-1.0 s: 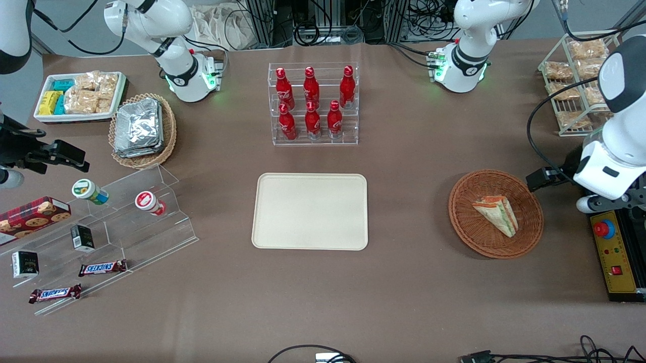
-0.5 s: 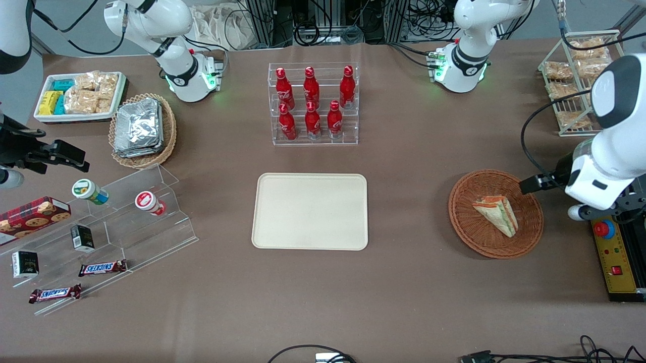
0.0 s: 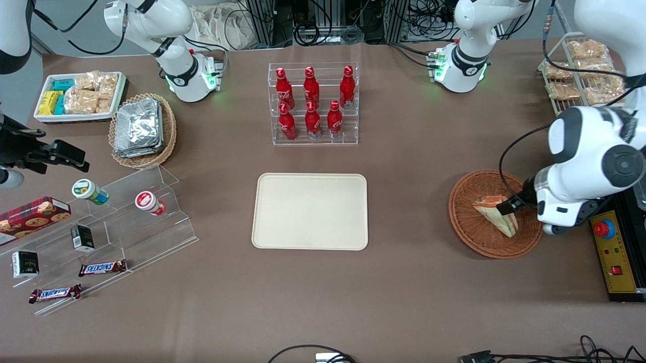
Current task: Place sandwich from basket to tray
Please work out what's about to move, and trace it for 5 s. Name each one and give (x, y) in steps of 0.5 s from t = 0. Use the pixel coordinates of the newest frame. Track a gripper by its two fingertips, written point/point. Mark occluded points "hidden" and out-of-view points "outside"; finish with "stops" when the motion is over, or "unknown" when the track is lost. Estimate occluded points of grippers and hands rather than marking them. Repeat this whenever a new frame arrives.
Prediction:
wrapped triangular sandwich: (497, 215) (497, 215) (497, 215) (507, 211) (507, 216) (475, 217) (408, 223) (376, 224) (355, 224) stops
gripper: (500, 208)/(524, 191) (490, 209)/(510, 192) (488, 213)/(504, 197) (501, 208)/(508, 200) (502, 210)/(507, 206) (479, 209)/(485, 207) (407, 216)/(412, 215) (354, 212)/(359, 211) (353, 213)/(361, 213) (343, 217)/(370, 216) (378, 199)/(409, 197)

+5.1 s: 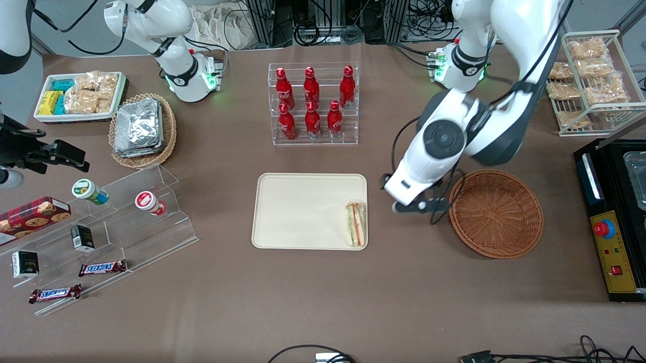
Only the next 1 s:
gripper: (389, 190)/(421, 189) (455, 179)/(489, 174) (511, 193)/(545, 185)

